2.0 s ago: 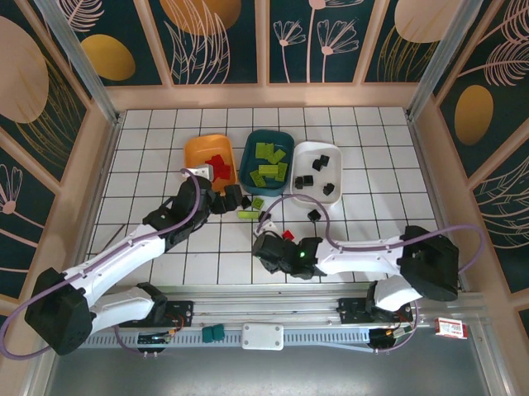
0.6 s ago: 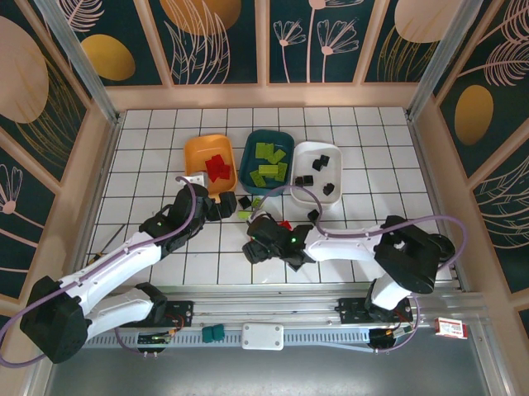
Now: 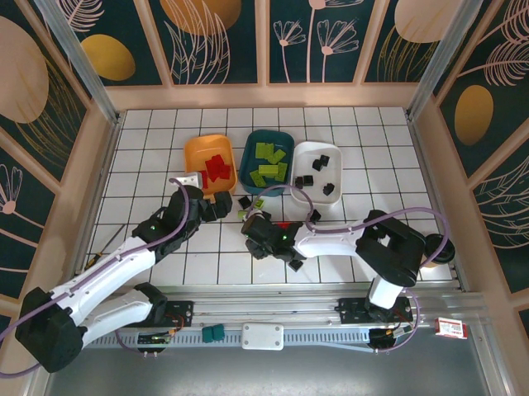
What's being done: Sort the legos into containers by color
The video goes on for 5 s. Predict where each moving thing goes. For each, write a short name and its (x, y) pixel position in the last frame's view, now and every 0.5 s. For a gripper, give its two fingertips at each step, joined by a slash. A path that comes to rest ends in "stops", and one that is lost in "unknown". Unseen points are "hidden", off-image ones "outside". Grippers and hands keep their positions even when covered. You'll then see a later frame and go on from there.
small red brick: hidden (227, 172) (218, 179) (208, 187) hidden hidden hidden (201, 191) stops
robot's left gripper: (196, 199)/(224, 195) (182, 206)/(211, 198) (182, 210)/(210, 202) (190, 211)/(218, 203) (200, 212)/(227, 205) (205, 211)/(231, 205) (208, 214)/(234, 208) (217, 215)/(242, 212) (273, 213)/(295, 225) (276, 218)/(293, 231) (282, 228)/(288, 233)
robot's right gripper: (253, 243)/(261, 239) (224, 184)/(231, 181) (199, 182)/(214, 176) (251, 205)/(270, 199) (284, 261)/(305, 256) (291, 260)/(298, 258) (303, 171)/(311, 172) (298, 163)/(318, 166) (316, 186)/(335, 191) (324, 184)/(344, 190) (327, 183)/(347, 190)

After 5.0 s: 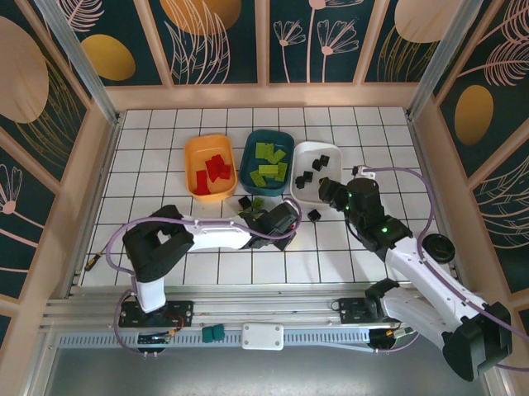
long red brick: (288, 229) hidden (212, 184) stops
small black brick: hidden (270, 220) (270, 220) hidden hidden hidden hidden hidden (317, 188) stops
robot's left gripper: (282, 228)/(288, 233) (220, 175)/(228, 174) (197, 170)/(217, 162) (196, 168)/(222, 159) (190, 210)/(214, 200) (199, 218)/(221, 208) (203, 217)/(226, 209) (207, 216)/(231, 209) (210, 216)/(233, 208) stops
robot's right gripper: (327, 183)/(347, 190) (323, 186)/(343, 192) (280, 218)/(300, 217) (261, 212)/(280, 212) (265, 221)/(273, 221) (291, 199)/(299, 200) (306, 175)/(323, 178) (296, 192)/(315, 192) (303, 222)/(323, 223) (306, 218)/(324, 220) (303, 208)/(309, 208)

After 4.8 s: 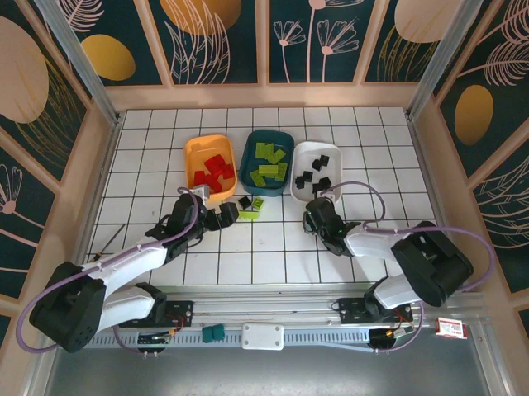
long green brick: (248, 215) (248, 215) (248, 215) hidden hidden hidden (260, 165) stops
small green brick: (258, 203) (258, 203) (258, 203) (258, 203) (258, 203) (258, 203) (258, 203) hidden hidden (265, 190) (268, 187)
robot's left gripper: (211, 214)/(234, 208) (221, 209)/(245, 207) (232, 217)/(258, 219) (243, 215)/(258, 216) (241, 170)/(254, 169) (258, 156)/(281, 154) (229, 157)/(255, 154) (201, 206)/(225, 200) (201, 208)/(226, 203) (211, 212)/(237, 209) (229, 206)/(253, 206)
robot's right gripper: (309, 216)/(316, 217) (315, 174)/(322, 176) (303, 169)/(323, 172) (296, 187)/(316, 189) (288, 208)/(307, 208) (273, 223)/(290, 222) (260, 207)/(274, 208) (259, 201)/(265, 202) (274, 212)/(274, 212) (277, 165)/(278, 165) (271, 168)/(284, 169)

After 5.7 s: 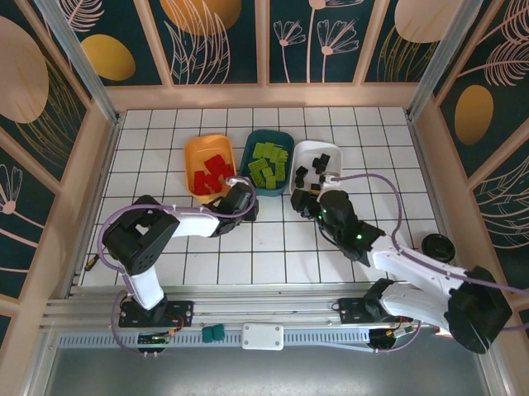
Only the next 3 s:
robot's left gripper: (245, 204)/(253, 204) (298, 165)/(308, 167) (259, 158)/(287, 159) (158, 170)/(190, 162) (134, 190)/(163, 181) stops
robot's right gripper: (296, 191)/(309, 192) (327, 196)/(341, 201) (328, 192)/(354, 201) (341, 178)/(368, 191) (352, 172)/(378, 186) (374, 171)/(402, 183) (362, 179)/(390, 186)

